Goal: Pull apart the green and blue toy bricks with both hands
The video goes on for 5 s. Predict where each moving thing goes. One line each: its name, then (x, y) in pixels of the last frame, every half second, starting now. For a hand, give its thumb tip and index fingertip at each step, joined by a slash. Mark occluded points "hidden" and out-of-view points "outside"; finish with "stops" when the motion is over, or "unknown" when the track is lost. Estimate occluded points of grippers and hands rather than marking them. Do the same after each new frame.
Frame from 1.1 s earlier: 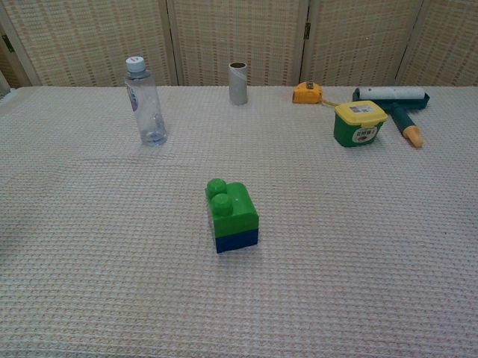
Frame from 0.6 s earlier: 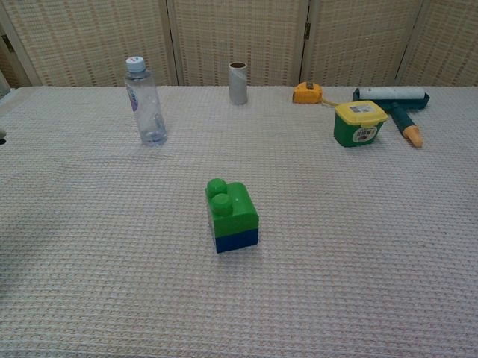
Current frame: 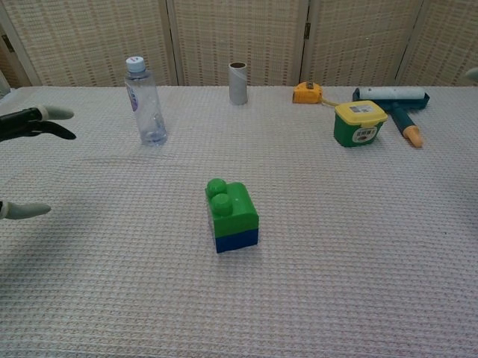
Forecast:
green toy brick: (232, 208) (232, 208) (232, 208) (232, 208) (232, 208) (230, 207) (226, 205) (216, 177) (205, 134) (205, 111) (206, 114)
blue toy brick: (233, 225) (233, 225) (233, 225) (233, 225) (233, 225) (232, 224) (228, 222) (221, 195) (214, 154) (215, 133) (216, 136)
left robot hand: (51, 208)/(74, 114) (120, 236)/(134, 148) (168, 237)/(167, 154) (210, 237)/(202, 157) (232, 230)/(217, 152) (245, 229)/(230, 156) (243, 220)/(231, 158) (232, 188)/(222, 137) (221, 143)/(213, 98) (220, 117)/(212, 75) (222, 120)/(214, 79)
right robot hand: (477, 153)/(465, 75) (477, 142)/(473, 64) outside outside outside outside outside outside (404, 160)/(378, 100) (314, 157)/(298, 116) (246, 145)/(230, 107)

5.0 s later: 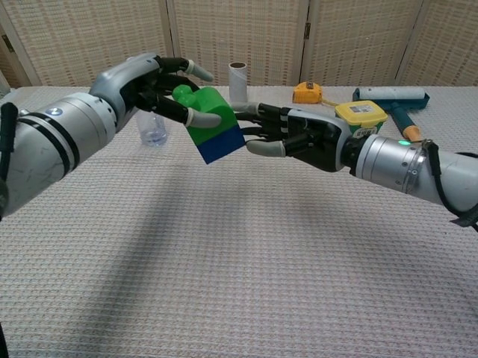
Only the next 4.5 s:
green toy brick: (206, 114) (210, 113) (211, 108) (207, 102) (179, 129) (161, 173) (174, 198) stops
blue toy brick: (216, 136) (220, 135) (217, 132) (233, 142) (265, 149) (317, 176) (330, 180) (317, 191) stops
left robot hand: (222, 120)/(214, 79) (226, 119)/(217, 78) (225, 116)/(218, 74) (222, 109)/(215, 66) (191, 141)/(192, 96) (168, 186)/(177, 136) (171, 197)/(184, 129) (137, 170)/(154, 85) (19, 174)/(49, 74) outside
right robot hand: (246, 145)/(230, 107) (227, 147)/(216, 112) (222, 145)/(214, 113) (238, 159)/(232, 122) (274, 166)/(265, 124) (328, 190)/(301, 153) (356, 183)/(320, 143) (386, 155)/(341, 98) outside outside

